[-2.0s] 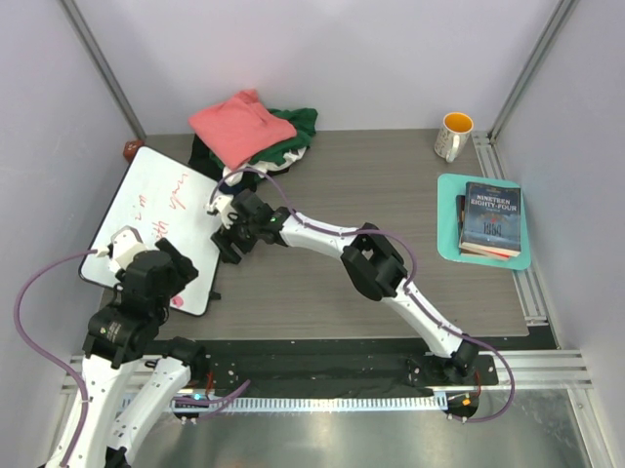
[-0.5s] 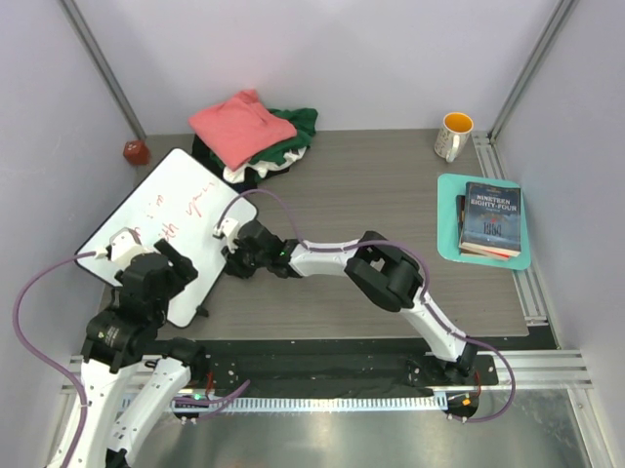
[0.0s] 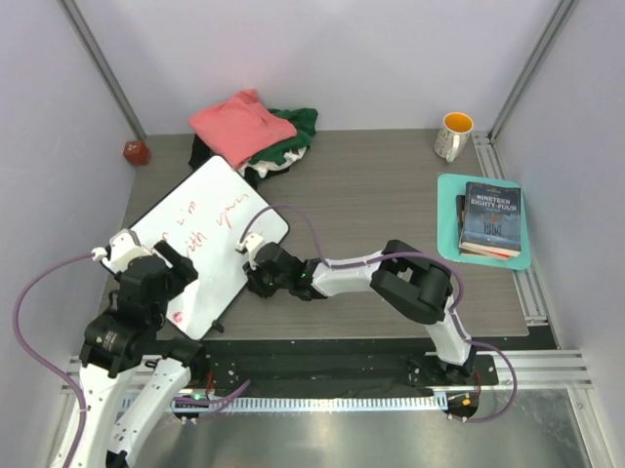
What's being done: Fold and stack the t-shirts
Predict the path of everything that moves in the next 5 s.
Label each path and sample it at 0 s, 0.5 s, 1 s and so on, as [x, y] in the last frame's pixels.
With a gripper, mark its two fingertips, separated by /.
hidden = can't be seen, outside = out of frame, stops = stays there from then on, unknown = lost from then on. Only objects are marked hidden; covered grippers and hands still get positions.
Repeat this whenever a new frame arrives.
whiteboard with red writing: [202, 248] [216, 241] [259, 231] [296, 223] [313, 213] [320, 193] [331, 181] [336, 177] [341, 175] [346, 175] [347, 174]
black-footed easel stand: [215, 285] [225, 278] [256, 267] [277, 256] [280, 241] [287, 219] [299, 205] [307, 203] [312, 201] stops
small pink and black magnet: [178, 317] [194, 309] [218, 286] [233, 261] [236, 233] [244, 211] [257, 198] [265, 197] [269, 197] hidden hidden
robot's left gripper: [166, 275]/[189, 259] [167, 275]/[190, 259] [167, 275]/[191, 259] [170, 274]/[194, 260] [171, 274]/[194, 259] [172, 273]/[196, 260] [174, 272]/[200, 258] [206, 232]/[233, 220] [240, 197]/[264, 187] [258, 196]/[281, 187] [265, 193]/[279, 188]
robot's right gripper: [252, 285]/[254, 283] [265, 279]/[269, 277] [284, 276]/[290, 275] [310, 285]/[315, 285] [303, 279]/[308, 279] [305, 257]/[310, 258] [321, 244]/[325, 245] [323, 243]/[328, 245] [336, 237]/[341, 239] stops

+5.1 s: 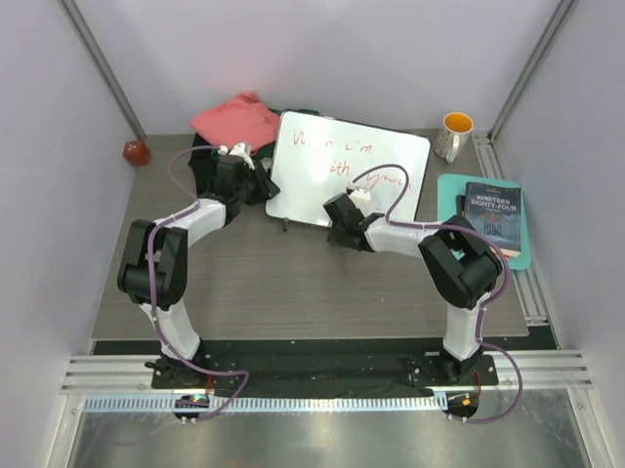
robot's left gripper: [268, 192]/[277, 189] [268, 190]/[268, 190] [259, 195]/[270, 190] [246, 190]/[259, 183] [246, 193]/[259, 186] [231, 186]/[246, 177] [232, 199]/[248, 191] [236, 200]/[252, 192] [240, 203]/[257, 196] [248, 209]/[264, 202] [257, 205]/[275, 199]
robot's right gripper: [336, 237]/[340, 239] [337, 237]/[341, 238] [339, 237]/[343, 238] [340, 237]/[345, 239] [346, 246]/[361, 250] [357, 255]/[378, 259] [397, 207]/[418, 213] [418, 183]/[441, 191] [408, 183]/[427, 192] [414, 189]/[417, 190] [398, 181]/[409, 185]

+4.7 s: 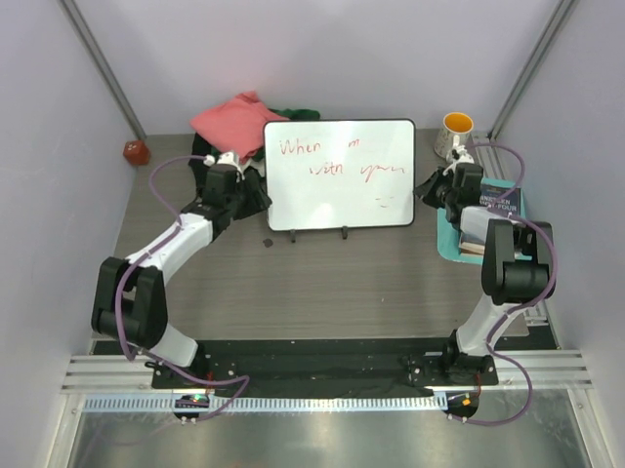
whiteboard with red writing: [340, 175] [344, 174] [344, 174] [344, 173] [341, 172] [335, 166] [331, 168] [328, 167] stops
black-footed easel stand: [317, 202] [319, 201] [319, 201] [319, 201] [315, 199] [307, 192] [306, 195] [301, 195] [301, 195] [302, 197] [305, 201]
robot's left gripper: [254, 207]/[271, 201] [256, 205]/[274, 200] [257, 204]/[275, 199] [260, 199]/[278, 194] [260, 201]/[278, 196] [258, 202]/[276, 198] [258, 203]/[276, 198] [254, 201]/[272, 197] [249, 198]/[267, 193] stops
robot's right gripper: [414, 190]/[415, 190] [395, 182]/[408, 187] [406, 182]/[425, 189] [403, 175]/[419, 182] [403, 169]/[407, 171] [401, 164]/[401, 164] [392, 161]/[394, 163] [386, 159]/[387, 159] [385, 155]/[385, 156] [391, 153]/[391, 153] [394, 147]/[394, 147]

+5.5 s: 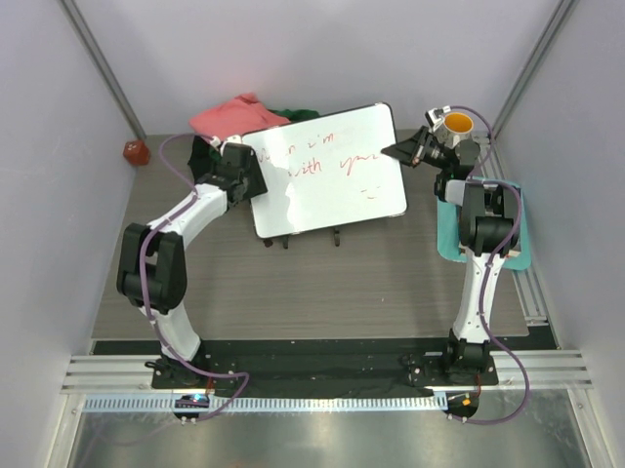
whiteboard with red writing: [324, 171] [319, 160] [297, 170] [303, 174] [313, 177] [317, 175] [320, 172] [324, 169] stops
black-footed easel stand: [308, 205] [308, 203] [308, 203] [308, 203] [308, 203] [309, 203] [312, 203] [316, 201] [318, 200] stops
robot's left gripper: [243, 193]/[262, 187] [241, 194]/[260, 188] [237, 194]/[256, 188] [237, 195]/[256, 189] [241, 200]/[260, 193] [232, 211]/[253, 201] [246, 205]/[264, 193] [255, 203]/[268, 191] [256, 197]/[257, 195] [258, 199]/[268, 191] [266, 192]/[270, 185]
robot's right gripper: [381, 151]/[381, 151] [375, 141]/[375, 141] [352, 153]/[352, 153] [353, 160]/[353, 160] [370, 151]/[370, 151] [370, 146]/[370, 147] [373, 145]/[373, 145] [376, 145]/[376, 145] stops

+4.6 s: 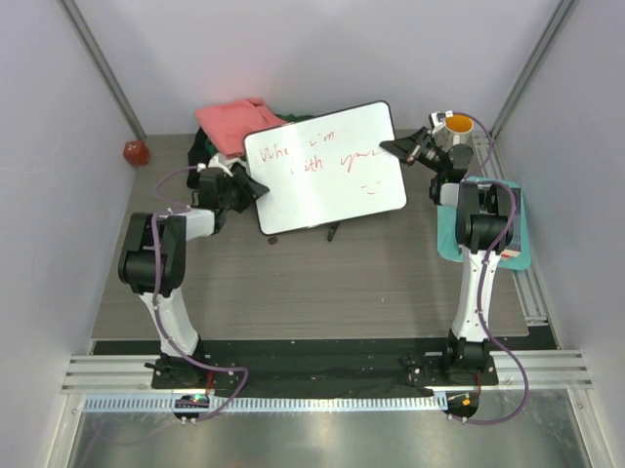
whiteboard with red writing: [325, 168] [327, 165] [326, 167] [324, 166] [321, 154] [317, 154] [317, 153] [316, 155] [315, 161] stops
robot's left gripper: [259, 198]/[269, 190] [267, 191]/[270, 185] [263, 190]/[268, 185] [257, 181]/[264, 177] [256, 151]/[263, 148] [250, 152]/[258, 148] [248, 148]/[254, 146] [248, 144]/[253, 143] stops
robot's right gripper: [378, 146]/[378, 146] [380, 144]/[380, 144] [380, 146]/[380, 147] [380, 151]/[380, 152] [384, 138]/[384, 139] [373, 153]/[373, 153] [372, 151]/[372, 151] [371, 151]/[371, 151] [369, 164]/[369, 165] [369, 171]/[369, 171] [369, 172]/[369, 172]

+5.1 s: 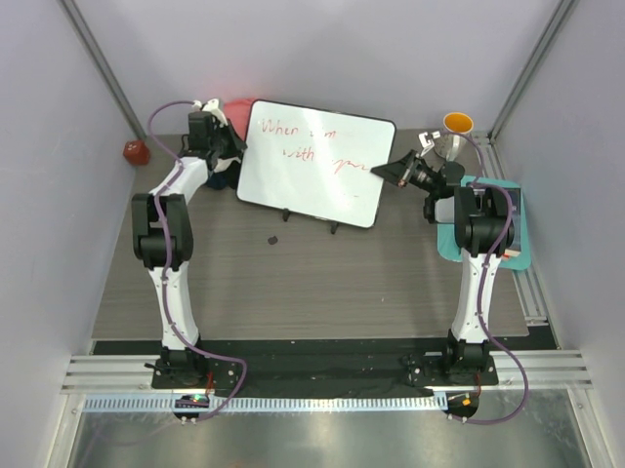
whiteboard with red writing: [315, 163] [324, 164] [332, 165] [341, 163] stops
black-footed easel stand: [318, 191] [325, 192] [332, 194] stops
robot's left gripper: [248, 146]/[249, 145] [264, 145]/[265, 145] [263, 147]/[264, 147] [271, 157]/[271, 157] [268, 153]/[269, 153] [264, 151]/[267, 150] [267, 150]/[270, 150] [280, 152]/[282, 152] [280, 154]/[282, 154] [267, 153]/[272, 151] [272, 172]/[278, 170]
robot's right gripper: [370, 171]/[370, 172] [375, 171]/[375, 174] [376, 167]/[377, 170] [381, 139]/[392, 134] [375, 161]/[389, 160] [368, 171]/[389, 169] [372, 176]/[396, 176] [381, 165]/[408, 165] [407, 163]/[438, 165] [401, 160]/[435, 159] [337, 214]/[368, 207]

